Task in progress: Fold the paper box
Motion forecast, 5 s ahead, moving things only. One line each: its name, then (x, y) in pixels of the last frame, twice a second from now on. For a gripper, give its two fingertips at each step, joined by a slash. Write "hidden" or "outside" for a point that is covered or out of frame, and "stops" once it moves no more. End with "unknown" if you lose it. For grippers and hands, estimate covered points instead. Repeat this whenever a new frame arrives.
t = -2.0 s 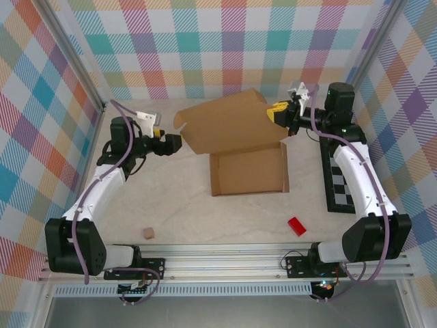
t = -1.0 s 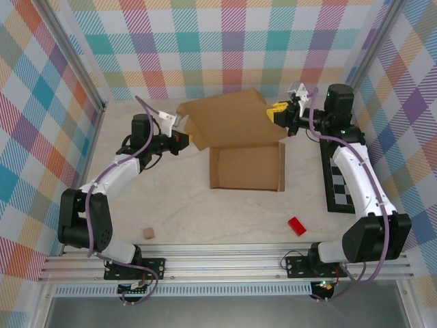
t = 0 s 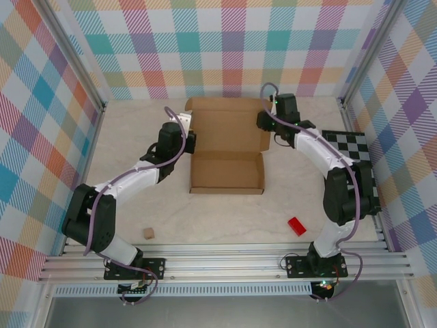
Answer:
brown cardboard box: (227, 144) (229, 145) (231, 147) (225, 150) (220, 150) (220, 151) (221, 145) (226, 128) (230, 125) (223, 131) (221, 138)
robot's left gripper: (190, 131)/(190, 131) (191, 136)/(191, 137) (193, 136)/(193, 136) (192, 135)/(192, 135) (189, 131)/(189, 131) (188, 133)/(188, 133) (186, 131)/(187, 131) (194, 132)/(195, 132) (162, 124)/(175, 125) (173, 107)/(186, 113) (184, 106)/(192, 115)
robot's right gripper: (261, 118)/(269, 119) (275, 125)/(289, 125) (270, 128)/(278, 126) (269, 126)/(269, 126) (258, 133)/(263, 132) (258, 135)/(264, 134) (263, 138)/(263, 138) (268, 108)/(268, 108) (268, 123)/(268, 123) (260, 129)/(260, 129) (261, 131)/(261, 131)

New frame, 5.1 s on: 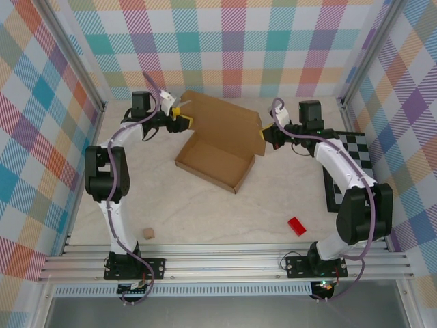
brown cardboard box: (221, 140) (222, 137) (230, 139) (232, 148) (237, 158) (237, 163) (238, 163) (238, 163) (237, 162) stops
robot's left gripper: (184, 112)/(192, 120) (189, 114)/(189, 115) (197, 125)/(198, 125) (197, 139)/(198, 139) (204, 148)/(204, 148) (205, 163)/(205, 163) (190, 177)/(205, 179) (182, 158)/(200, 156) (194, 167)/(209, 165) stops
robot's right gripper: (261, 132)/(261, 132) (262, 127)/(262, 127) (267, 120)/(267, 120) (268, 133)/(268, 133) (271, 145)/(271, 145) (272, 157)/(272, 157) (273, 170)/(273, 170) (274, 170)/(274, 170) (272, 175)/(276, 175) (268, 179)/(279, 180) (263, 155)/(282, 155)

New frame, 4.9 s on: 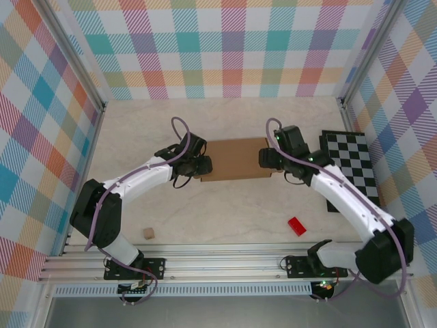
robot's left gripper: (196, 168)/(207, 166) (191, 167)/(210, 164) (202, 162)/(219, 157) (202, 165)/(218, 158) (196, 172)/(211, 168) (185, 175)/(200, 174) (184, 175)/(199, 175) (193, 175)/(207, 173) (192, 180)/(206, 178) (191, 176)/(210, 175) (199, 182)/(218, 182)
robot's right gripper: (264, 156)/(284, 156) (259, 159)/(277, 159) (256, 157)/(272, 158) (254, 157)/(268, 160) (254, 164)/(268, 166) (259, 167)/(274, 168) (264, 163)/(280, 163) (264, 174)/(279, 174) (263, 175)/(279, 174) (266, 173)/(283, 173) (262, 183)/(278, 183)

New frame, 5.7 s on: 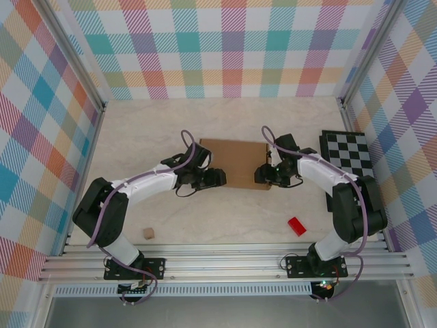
robot's left gripper: (211, 185)/(224, 182) (192, 168)/(212, 165) (185, 177)/(205, 176) (197, 178)/(214, 178) (198, 183)/(212, 179) (198, 183)/(211, 181) (195, 181)/(212, 180) (196, 188)/(212, 186) (203, 186)/(216, 184) (193, 186)/(212, 185) (202, 187)/(216, 186)

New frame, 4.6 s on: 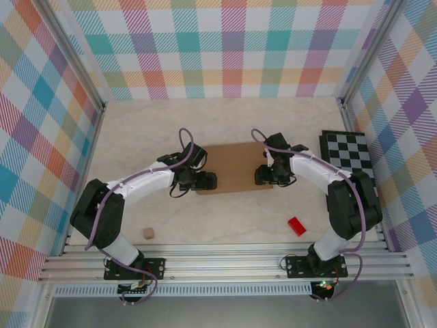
robot's left gripper: (194, 186)/(213, 186) (204, 187)/(217, 185) (202, 182)/(215, 181) (201, 184)/(213, 184) (195, 181)/(210, 183) (197, 172)/(212, 175) (194, 177)/(210, 180) (197, 164)/(213, 171) (193, 146)/(209, 154) (183, 164)/(202, 166) (191, 188)/(210, 188)
robot's right gripper: (259, 182)/(272, 182) (259, 182)/(272, 182) (259, 182)/(273, 181) (260, 182)/(273, 181) (261, 181)/(274, 180) (261, 181)/(272, 181) (260, 180)/(272, 179) (259, 178)/(270, 177) (258, 175)/(269, 174) (257, 172)/(269, 170) (259, 173)/(272, 173)

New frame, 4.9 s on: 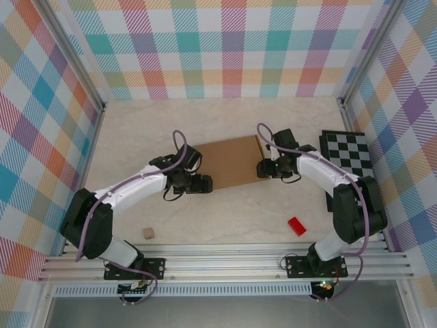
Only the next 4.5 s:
robot's left gripper: (188, 189)/(207, 188) (199, 185)/(216, 185) (202, 186)/(215, 185) (202, 186)/(213, 188) (198, 182)/(210, 185) (196, 158)/(211, 161) (194, 147)/(208, 148) (196, 148)/(209, 149) stops

